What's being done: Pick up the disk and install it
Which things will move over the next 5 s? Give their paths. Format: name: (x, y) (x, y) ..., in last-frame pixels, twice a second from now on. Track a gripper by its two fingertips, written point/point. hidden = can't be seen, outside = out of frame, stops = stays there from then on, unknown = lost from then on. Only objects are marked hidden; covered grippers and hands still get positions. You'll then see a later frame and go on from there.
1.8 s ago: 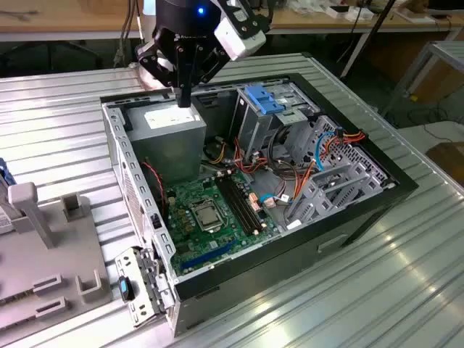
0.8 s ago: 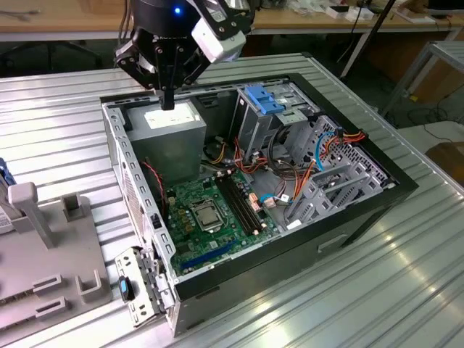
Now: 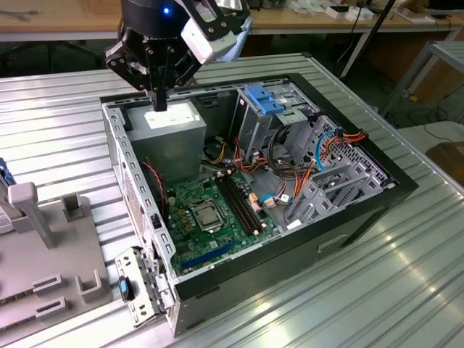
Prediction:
gripper: (157, 108)/(156, 108) (151, 109)/(151, 109) (147, 110)/(147, 110) (142, 111)/(142, 111) (136, 112)/(135, 112) (131, 113)/(131, 113) (127, 113)/(126, 113) (122, 114)/(122, 114) (117, 115)/(116, 115) (111, 116)/(111, 116) (104, 117)/(104, 117)

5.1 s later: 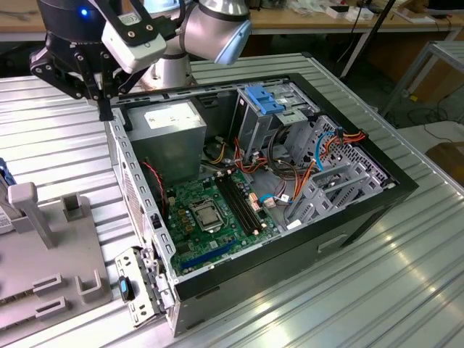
gripper: (103, 117)/(103, 117) (98, 118)/(97, 118) (90, 119)/(89, 119) (83, 120)/(82, 121) (76, 122)/(76, 122) (65, 123)/(65, 123) (56, 125)/(55, 125) (47, 127)/(46, 127) (39, 128)/(38, 128) (31, 129)/(31, 129) (24, 130)/(24, 130)

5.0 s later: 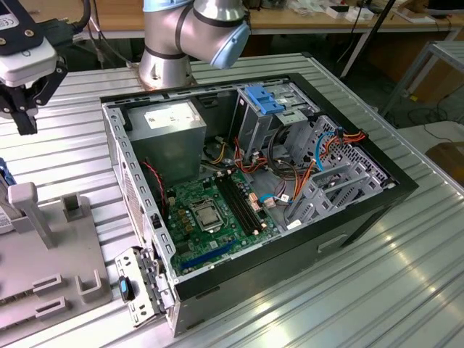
gripper: (24, 130)/(24, 130) (18, 131)/(18, 131) (11, 133)/(10, 133) outside outside outside outside outside outside outside outside

